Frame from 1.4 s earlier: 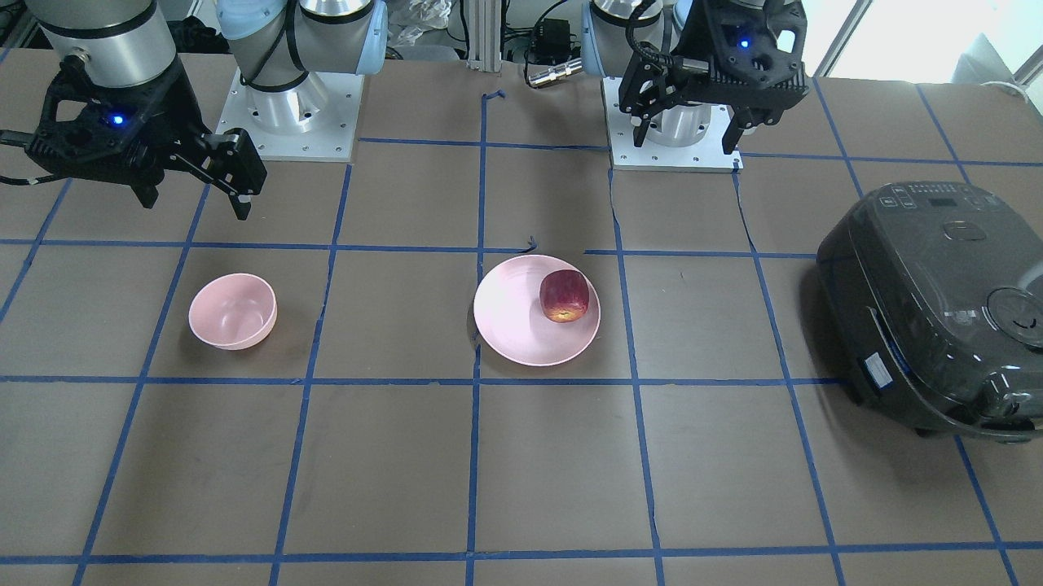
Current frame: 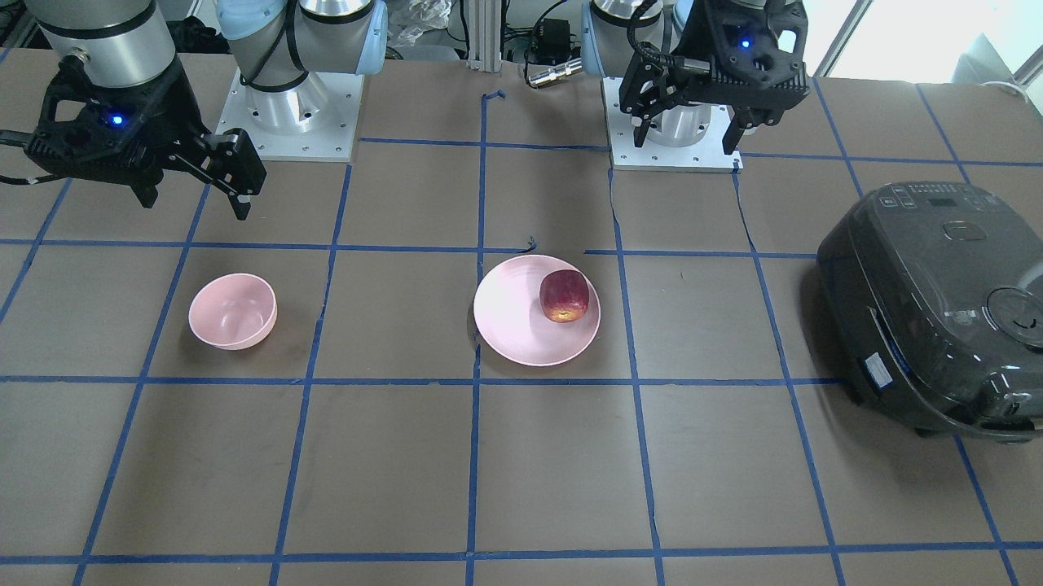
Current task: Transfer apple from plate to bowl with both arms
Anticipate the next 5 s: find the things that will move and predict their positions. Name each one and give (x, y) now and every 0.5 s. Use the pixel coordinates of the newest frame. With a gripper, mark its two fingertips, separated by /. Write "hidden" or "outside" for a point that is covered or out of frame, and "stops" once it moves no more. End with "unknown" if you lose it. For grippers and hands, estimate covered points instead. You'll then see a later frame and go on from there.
small pink bowl: (231, 311) (231, 311) (231, 311) (231, 311) (231, 311) (231, 311) (231, 311) (232, 311) (233, 309) (235, 308) (257, 307)
robot's left gripper: (724, 148)/(643, 142) (724, 148)/(643, 142) (724, 148)/(643, 142) (724, 148)/(643, 142) (724, 155)/(644, 150) (669, 221)/(598, 222) (620, 266)/(561, 270) (596, 291)/(542, 294) (592, 300)/(542, 303) (587, 311)/(541, 314) (591, 316)/(538, 318)
robot's right gripper: (243, 214)/(157, 203) (242, 214)/(157, 203) (242, 214)/(157, 203) (242, 214)/(157, 204) (232, 223)/(147, 215) (181, 245)/(100, 242) (190, 276)/(117, 290) (215, 312)/(152, 323) (233, 312)/(183, 321) (216, 316)/(207, 318) (223, 315)/(219, 316)

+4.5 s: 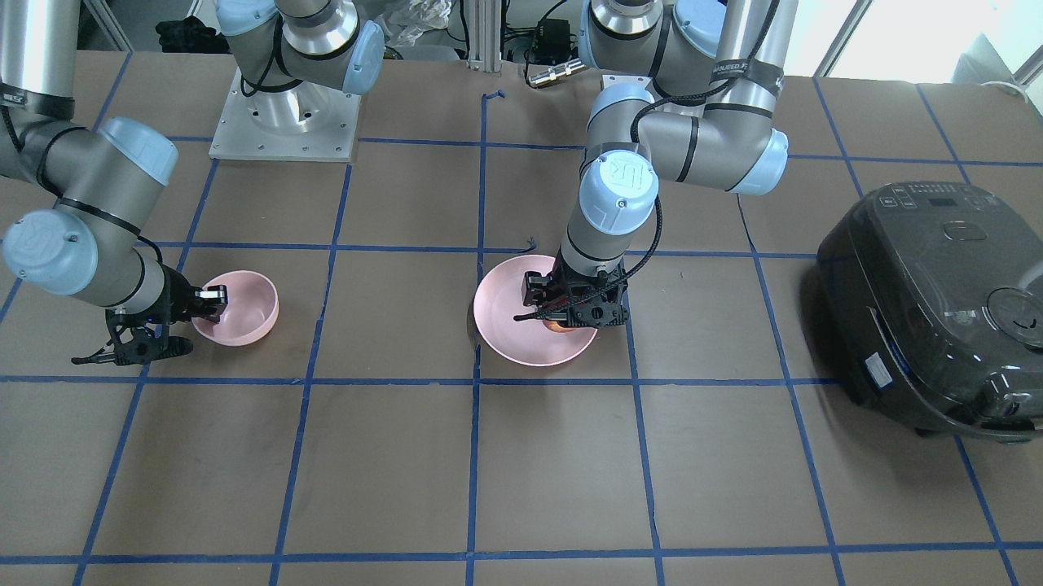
red apple: (564, 306) (564, 315) (563, 312) (547, 309) (516, 304) (447, 302) (406, 303) (402, 308) (398, 313) stops
small pink bowl: (235, 308) (250, 307) (331, 306) (398, 304) (401, 313) stops
robot's left gripper: (587, 310)/(541, 312) (590, 316)/(538, 319) (596, 311)/(540, 314) (578, 307)/(523, 313) (545, 300)/(491, 310) (470, 292)/(419, 305) (420, 298)/(371, 311) (420, 305)/(372, 318) (432, 299)/(372, 311) (500, 235)/(426, 237) (602, 169)/(519, 163)
robot's right gripper: (219, 315)/(205, 318) (217, 315)/(213, 316) (303, 312)/(299, 312) (374, 308)/(371, 309) (383, 312)/(362, 314) (316, 318)/(260, 317) (214, 305)/(156, 298) (209, 301)/(151, 293) (203, 294)/(144, 286) (186, 287)/(123, 278) (208, 244)/(131, 230)

